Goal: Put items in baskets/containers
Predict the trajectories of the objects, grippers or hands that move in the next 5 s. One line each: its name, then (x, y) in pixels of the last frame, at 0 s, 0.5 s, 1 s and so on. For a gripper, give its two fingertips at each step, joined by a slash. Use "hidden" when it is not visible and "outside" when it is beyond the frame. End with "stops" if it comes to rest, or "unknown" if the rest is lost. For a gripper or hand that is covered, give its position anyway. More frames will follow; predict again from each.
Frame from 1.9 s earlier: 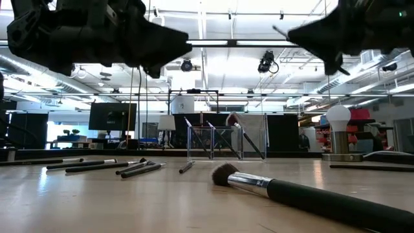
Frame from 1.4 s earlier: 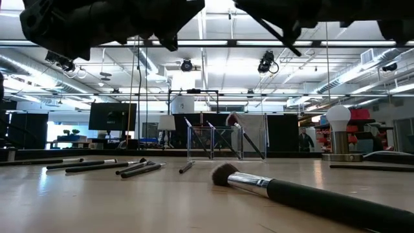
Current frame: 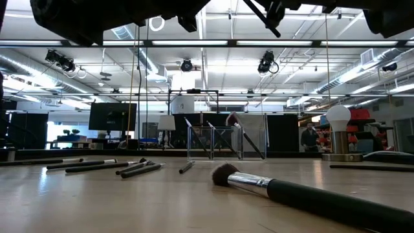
slim black makeup brush: (246, 0) (249, 0) (250, 0) (225, 45) (204, 87) (195, 114) (192, 129) (193, 133) (195, 134) stops
robot's left gripper: outside outside outside (213, 16)/(213, 15) (201, 72)/(201, 72) (192, 97)/(193, 96) (192, 109)/(193, 108) (186, 111)/(192, 109) (183, 107)/(188, 106) (185, 94)/(187, 92) (198, 103)/(200, 102)
robot's right gripper: outside outside outside (251, 8)/(256, 15) (256, 23)/(263, 29) (254, 21)/(260, 29) (247, 24)/(253, 32) (247, 25)/(253, 32) (249, 33)/(255, 41) (283, 76)/(288, 87) (359, 150)/(360, 149)

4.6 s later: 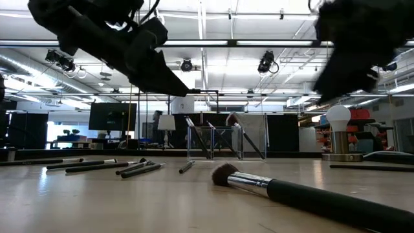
long thin black makeup brush: (375, 168) (375, 168) (375, 168) (327, 90) (279, 27) (246, 3) (236, 0) (234, 0) (212, 68) (196, 98) (193, 102)
robot's left gripper: (186, 94)/(188, 91) (199, 106)/(202, 105) (200, 106)/(202, 104) (202, 104)/(204, 102) (219, 47)/(217, 41) (224, 24)/(217, 7) (237, 2)/outside outside (224, 77)/(224, 75) (196, 114)/(196, 112) (195, 115)/(195, 113)
robot's right gripper: (312, 90)/(316, 103) (356, 157)/(356, 156) (362, 177)/(362, 176) (314, 124)/(314, 124) outside outside outside outside outside (228, 54)/(225, 47) (211, 101)/(200, 81)

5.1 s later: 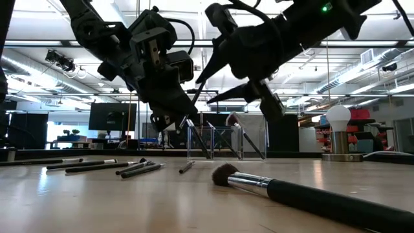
long thin black makeup brush: (193, 102) (193, 102) (202, 92) (216, 59) (231, 16) (228, 30) (230, 41) (229, 62) (224, 90) (221, 114) (220, 127)
robot's left gripper: (195, 115)/(195, 113) (195, 116)/(194, 113) (209, 82)/(203, 63) (204, 12)/outside (231, 6)/outside outside outside (232, 27)/(232, 27) (223, 72)/(223, 72) (223, 96)/(223, 95) (221, 108)/(222, 107)
robot's right gripper: (209, 101)/(199, 83) (200, 94)/(198, 89) (211, 105)/(211, 104) (210, 61)/(210, 61) (222, 21)/(222, 22) (221, 49)/(222, 49) (220, 62)/(220, 63) (268, 92)/(271, 95) (280, 98)/(282, 102) (278, 92)/(279, 97) (278, 92)/(279, 97)

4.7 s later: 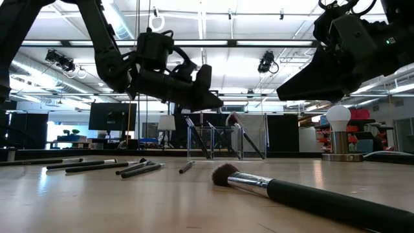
long thin black makeup brush: (221, 123) (220, 131) (220, 134) stops
large powder brush with silver ferrule: (317, 199) (317, 199) (317, 199) (317, 199) (317, 199) (317, 199) (317, 199) (305, 193) (286, 157) (235, 77) (221, 24)
robot's left gripper: (222, 104)/(223, 103) (220, 109)/(221, 108) (214, 116)/(218, 113) (213, 97)/(218, 94) (199, 88)/(201, 88) (176, 113)/(177, 113) (174, 94)/(174, 93) (162, 88)/(161, 86) (168, 92)/(167, 91) (183, 61)/(182, 60) (205, 37)/(199, 30)
robot's right gripper: (278, 92)/(279, 97) (278, 92)/(279, 97) (278, 92)/(279, 97) (278, 92)/(279, 97) (278, 92)/(279, 97) (253, 92)/(252, 110) (237, 158)/(244, 161) (257, 212)/(264, 203) (269, 189)/(270, 187) (225, 81)/(226, 82) (215, 6)/(214, 8)

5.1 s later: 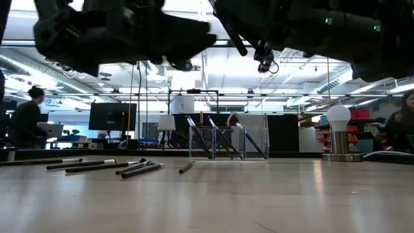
large powder brush with silver ferrule: (221, 16) (226, 8) (223, 1) (223, 58) (219, 89) (219, 89) (241, 73) (246, 98) (253, 127) (250, 132) (248, 135)
robot's left gripper: (217, 38)/(210, 27) (251, 29)/(248, 18) (244, 19)/(244, 16) (239, 89)/(240, 87) (229, 118)/(230, 117) (229, 118)/(230, 117) (228, 118)/(232, 114) stops
robot's right gripper: (217, 6)/(217, 9) outside outside (226, 47)/(230, 55) (220, 69)/(228, 78) (205, 72)/(208, 75) (231, 62)/(232, 63) (239, 93)/(240, 93) (243, 118)/(245, 118) (242, 121)/(247, 122) (236, 89)/(242, 93)

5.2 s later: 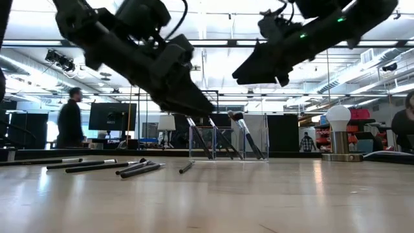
black eyeshadow brush: (101, 166) (101, 166) (97, 166) (89, 165) (94, 166) (112, 170) (127, 172) stops
black blending brush: (133, 168) (133, 168) (133, 168) (133, 168) (137, 168) (143, 168) (149, 168) stops
robot's left gripper: (209, 116)/(214, 110) (113, 141)/(117, 144) (107, 160)/(117, 161) (106, 170)/(109, 171) (113, 165)/(114, 165) (128, 125)/(128, 125) (113, 149)/(115, 149) (101, 150)/(101, 156) (105, 154)/(96, 161) (94, 173)/(89, 175) (102, 167)/(102, 168)
robot's right gripper: (233, 77)/(238, 83) (252, 93)/(254, 98) (255, 89)/(256, 94) (254, 88)/(256, 93) (255, 88)/(256, 93) (255, 91)/(256, 97) (252, 108)/(255, 114) (251, 109)/(254, 115) (250, 107)/(253, 113) (248, 105)/(251, 111) (247, 102)/(250, 109)

